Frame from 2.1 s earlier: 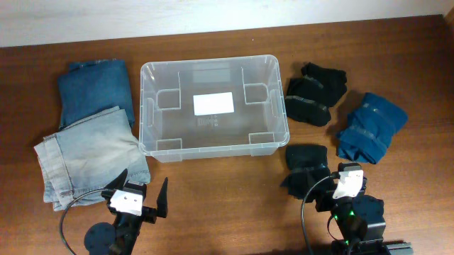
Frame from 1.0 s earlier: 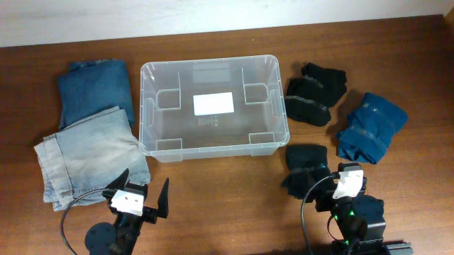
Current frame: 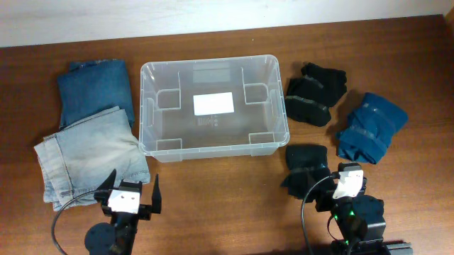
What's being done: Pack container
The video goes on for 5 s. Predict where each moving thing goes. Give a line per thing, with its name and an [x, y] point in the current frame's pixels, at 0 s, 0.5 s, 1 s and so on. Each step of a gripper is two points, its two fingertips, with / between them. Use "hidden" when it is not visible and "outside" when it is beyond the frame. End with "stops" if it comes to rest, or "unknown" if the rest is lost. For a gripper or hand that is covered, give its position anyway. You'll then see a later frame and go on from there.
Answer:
light blue folded jeans: [93, 159] [93, 159] [93, 159] [93, 159] [93, 159] [93, 159] [99, 153] [108, 147] [85, 137] [121, 92] [225, 80]
left gripper: [115, 169]/[157, 174] [135, 157]/[171, 179] [104, 144]/[131, 166] [74, 143]/[86, 168] [52, 184]/[40, 220] [62, 183]/[55, 213] [71, 176]/[61, 196] [78, 177]/[71, 186] [63, 146]/[59, 155] [104, 87]/[102, 96] [211, 64]/[210, 72]

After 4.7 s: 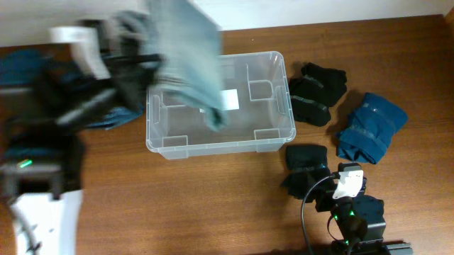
light blue folded jeans: [181, 57] [254, 96] [252, 93] [252, 91] [228, 104] [219, 109] stops
dark blue folded jeans: [101, 91] [101, 91] [101, 91] [101, 91] [101, 91] [101, 91] [101, 91] [101, 91] [103, 91] [87, 101] [112, 110]
left gripper: [160, 58]/[159, 67] [245, 67]/[243, 75] [250, 70]/[248, 78] [254, 74]/[252, 82] [183, 73]/[185, 87] [104, 77]/[112, 91] [74, 98]/[72, 115] [81, 112]/[71, 130] [88, 116]/[80, 126] [71, 110]/[66, 115] [103, 91]/[99, 98]

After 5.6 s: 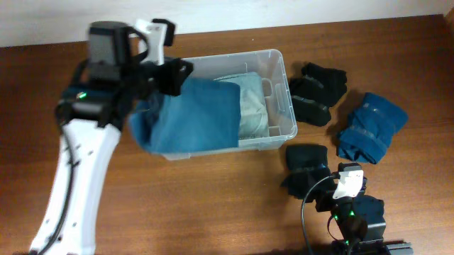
dark blue folded jeans: [186, 112] [185, 113] [183, 113] [182, 113] [188, 113] [190, 113] [192, 113] [192, 111] [195, 98] [242, 86] [260, 93]
left gripper: [193, 66]/[189, 74] [183, 86]/[180, 97] [173, 105]/[172, 120] [184, 101]/[185, 117] [176, 112]/[182, 127] [177, 115]/[183, 125] [178, 118]/[182, 125] [175, 114]/[178, 121] [178, 85]/[180, 96] [229, 72]/[226, 81] [245, 76]/[241, 82]

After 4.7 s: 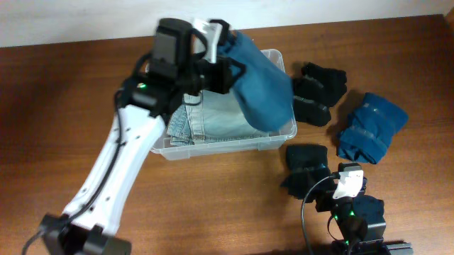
dark blue folded jeans: [258, 82] [248, 96] [211, 108] [203, 111] [207, 112] [208, 112] [209, 112] [225, 101] [239, 98] [254, 96] [244, 107]
left gripper: [245, 67]/[241, 76] [228, 80]/[226, 87] [179, 93]/[179, 101] [174, 95]/[176, 104] [196, 95]/[200, 104] [205, 90]/[210, 98] [204, 104]/[207, 110] [208, 84]/[211, 94] [223, 83]/[226, 93] [240, 84]/[242, 94] [235, 97]/[237, 107]

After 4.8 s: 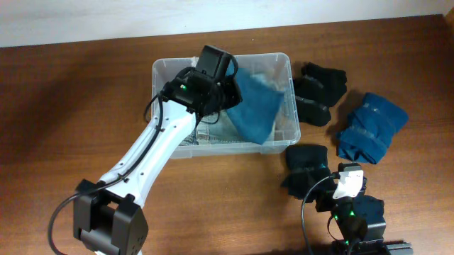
dark blue folded jeans: [250, 103] [231, 115] [224, 115] [219, 117] stops
blue taped clothing bundle: [371, 128] [371, 128] [371, 128] [371, 128] [371, 128] [371, 128] [371, 128] [371, 128] [370, 128] [367, 128] [339, 82]
left gripper: [239, 92]/[241, 101] [226, 107]/[230, 118] [196, 83]/[198, 108] [217, 119]/[212, 136] [210, 101]/[206, 122] [160, 86]/[164, 113] [109, 70]/[122, 103] [79, 61]/[96, 98] stops
right gripper: [323, 176]/[365, 178] [323, 176]/[365, 178] [323, 176]/[365, 178] [323, 176]/[365, 178] [323, 173]/[363, 173] [323, 157]/[350, 148] [323, 142]/[338, 122] [350, 116]/[358, 92] [393, 127]/[390, 112] [379, 127]/[379, 117] [343, 92]/[346, 81]

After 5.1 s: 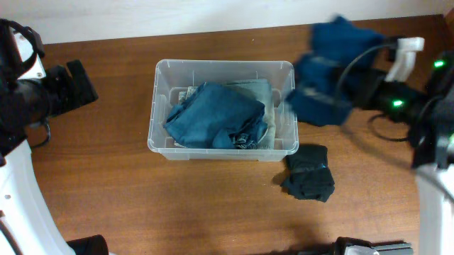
blue taped clothing bundle: [332, 71] [186, 67] [188, 96] [188, 101] stops
black taped clothing bundle: [316, 94] [316, 94] [316, 94] [316, 94] [315, 95] [314, 96] [316, 94] [299, 62] [238, 94] [247, 109] [249, 108]
right gripper: [335, 84]/[338, 72] [194, 84]/[195, 74] [200, 100]/[202, 89] [306, 88]/[312, 63] [327, 91]/[332, 67] [321, 99]/[324, 81] [323, 98]/[324, 87] [301, 85]/[304, 72] [234, 108]/[233, 96] [262, 120]/[262, 105] [319, 113]/[328, 88]

